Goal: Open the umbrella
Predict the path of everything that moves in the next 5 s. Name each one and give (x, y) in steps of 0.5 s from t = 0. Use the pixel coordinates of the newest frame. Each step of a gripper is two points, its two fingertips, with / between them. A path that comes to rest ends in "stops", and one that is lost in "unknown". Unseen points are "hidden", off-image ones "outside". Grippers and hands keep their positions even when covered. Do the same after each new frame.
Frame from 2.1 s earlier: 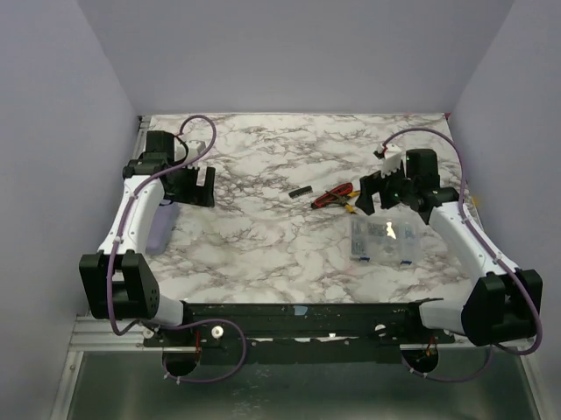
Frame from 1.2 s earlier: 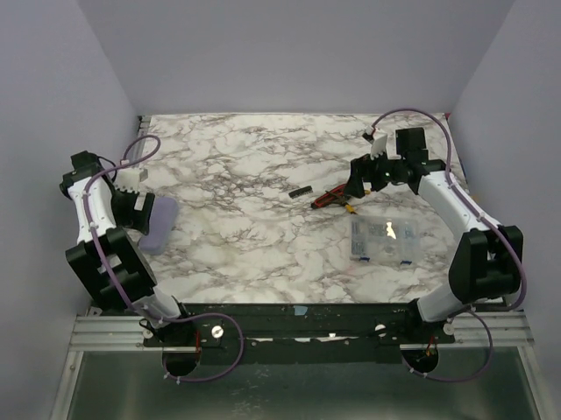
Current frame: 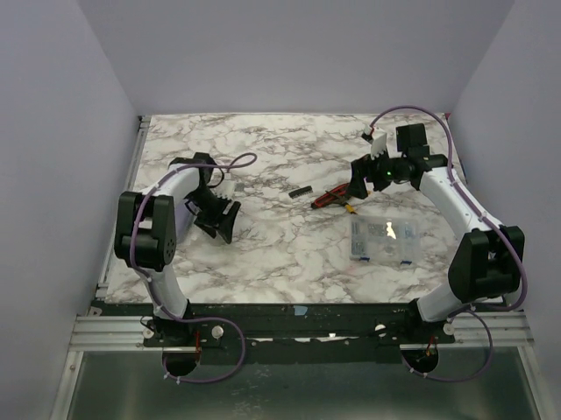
lavender umbrella case: (178, 221) (175, 221) (177, 217) (177, 217) (211, 205) (260, 211) (280, 219) stops
robot's left gripper: (216, 237)/(230, 241) (235, 219)/(255, 225) (133, 224)/(159, 229) (142, 220)/(166, 224) (194, 214)/(208, 223) (242, 220)/(252, 229) (250, 221)/(267, 232) (243, 240)/(244, 255) (252, 240)/(251, 249) (251, 225)/(251, 233) (263, 232)/(266, 242)
robot's right gripper: (346, 192)/(365, 181) (347, 196)/(366, 184) (347, 195)/(366, 184) (348, 194)/(367, 182) (349, 193)/(368, 182) (350, 193)/(370, 181) (344, 198)/(359, 182) (294, 190)/(302, 172) (288, 201)/(296, 188) (289, 201)/(294, 190) (289, 197)/(295, 180)

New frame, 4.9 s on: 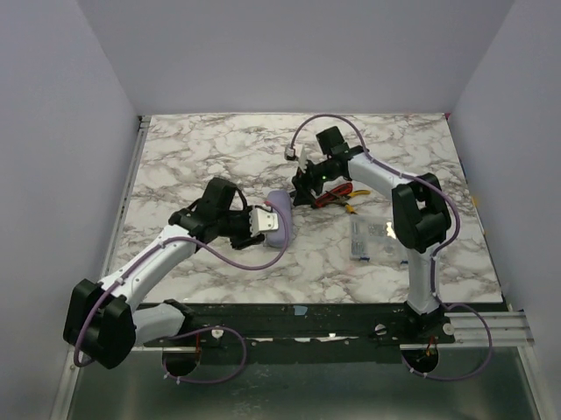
lavender umbrella case: (279, 218) (279, 218) (293, 218) (314, 218) (316, 221) (314, 225) (314, 226) (312, 226) (310, 225) (311, 225) (312, 220)
red utility knife: (332, 195) (332, 195) (334, 194) (339, 190) (343, 188) (344, 188) (344, 188) (344, 188) (344, 188) (343, 189) (340, 192)
yellow-handled pliers: (348, 199) (348, 199) (352, 199) (359, 197) stops
robot's left gripper: (259, 231)/(260, 242) (252, 223)/(263, 229) (278, 220)/(285, 222) (307, 222)/(312, 223) (298, 238)/(305, 244) (309, 257)/(313, 263) (299, 248)/(304, 255) (302, 245)/(306, 252) (304, 258)/(304, 258) (300, 255)/(300, 255) (296, 250)/(296, 250)
robot's right gripper: (293, 204)/(297, 190) (282, 197)/(292, 184) (298, 209)/(308, 203) (315, 214)/(326, 210) (317, 223)/(326, 222) (314, 227)/(323, 229) (315, 227)/(323, 228) (314, 227)/(321, 229) (312, 226)/(319, 229) (314, 227)/(326, 230) (333, 224)/(336, 200)

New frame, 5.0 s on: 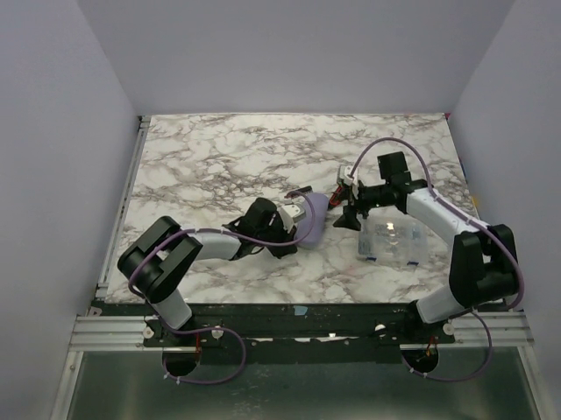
robot's left gripper: (296, 250)/(296, 250) (293, 248)/(293, 248) (291, 246)/(291, 246) (290, 249)/(290, 249) (286, 239)/(286, 239) (286, 229)/(286, 229) (286, 228)/(286, 228) (286, 229)/(286, 229) (285, 233)/(285, 233) (291, 236)/(291, 236) (292, 226)/(292, 226)
robot's right gripper: (333, 224)/(336, 200) (329, 222)/(317, 198) (320, 226)/(308, 208) (311, 221)/(306, 208) (315, 227)/(310, 213) (308, 222)/(305, 207) (308, 207)/(311, 199) (310, 218)/(311, 216) (311, 218)/(311, 218) (309, 215)/(309, 215) (307, 220)/(315, 221)

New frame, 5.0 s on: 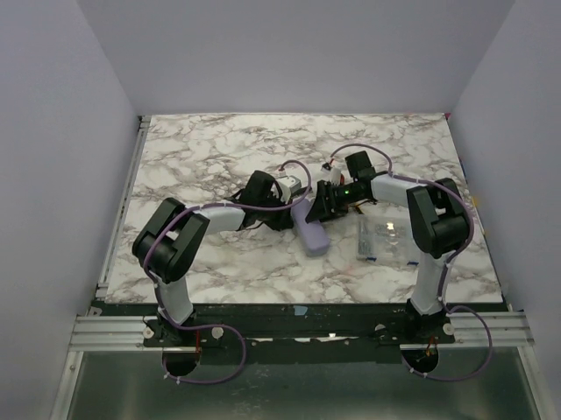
lavender umbrella case: (309, 228) (309, 227) (307, 219) (305, 213) (301, 210) (300, 208) (300, 210) (298, 216) (301, 219) (307, 214) (309, 213)
robot's left gripper: (292, 226)/(292, 226) (293, 233)/(293, 233) (299, 253)/(299, 253) (284, 228)/(284, 228) (284, 230)/(284, 230) (284, 232)/(284, 232) (284, 232)/(284, 232) (280, 237)/(280, 237) (277, 242)/(277, 242) (281, 224)/(281, 224) (280, 224)/(280, 224)
robot's right gripper: (307, 220)/(315, 221) (309, 219)/(310, 219) (311, 212)/(312, 212) (318, 225)/(329, 222) (323, 215)/(327, 193) (299, 176)/(304, 160) (297, 192)/(301, 185) (307, 192)/(307, 191) (315, 194)/(315, 194) (327, 219)/(340, 208) (329, 216)/(329, 189)

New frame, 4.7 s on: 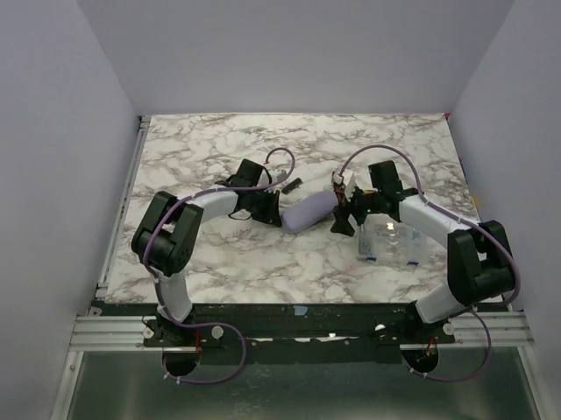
lavender umbrella case: (309, 212) (309, 214) (308, 214) (308, 215) (311, 220) (306, 230) (304, 234) (308, 233) (315, 227) stops
robot's left gripper: (280, 224)/(280, 224) (280, 224)/(280, 224) (280, 225)/(280, 225) (281, 235)/(281, 235) (283, 230)/(283, 230) (281, 225)/(281, 225) (278, 228)/(278, 228) (280, 240)/(280, 240) (285, 221)/(285, 221) (284, 220)/(284, 220) (295, 233)/(295, 233)
robot's right gripper: (331, 229)/(341, 209) (326, 220)/(319, 191) (312, 219)/(306, 204) (309, 218)/(306, 203) (310, 231)/(313, 214) (300, 225)/(306, 217) (302, 222)/(302, 222) (302, 219)/(302, 219) (301, 230)/(312, 222) (309, 229)/(313, 226) (305, 226)/(310, 224)

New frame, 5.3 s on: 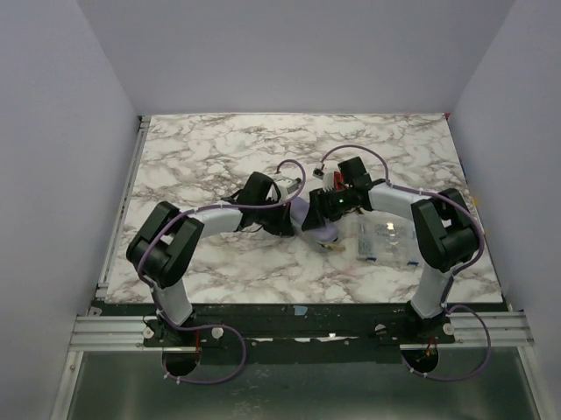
lavender umbrella case: (314, 224) (315, 225) (315, 226) (315, 225) (307, 223) (296, 232) (297, 228) (295, 228) (262, 218) (244, 172) (279, 138)
folded beige and black umbrella: (316, 227) (317, 227) (316, 229) (316, 227) (310, 225) (304, 232) (305, 228) (304, 228) (273, 215) (258, 166) (288, 122)
robot's left gripper: (292, 233)/(292, 233) (292, 232)/(292, 232) (294, 235)/(294, 235) (292, 240)/(300, 247) (261, 197)/(282, 207) (255, 182)/(277, 189) (248, 194)/(271, 200) (238, 188)/(262, 194) (218, 189)/(243, 189) (179, 175)/(206, 171) (172, 160)/(199, 159)
robot's right gripper: (304, 227)/(314, 223) (309, 224)/(319, 223) (314, 223)/(314, 223) (315, 218)/(316, 218) (312, 217)/(316, 214) (299, 237)/(302, 231) (300, 224)/(312, 217) (296, 233)/(311, 226) (281, 228)/(283, 227) (248, 167)/(252, 165) (293, 118)/(298, 116)

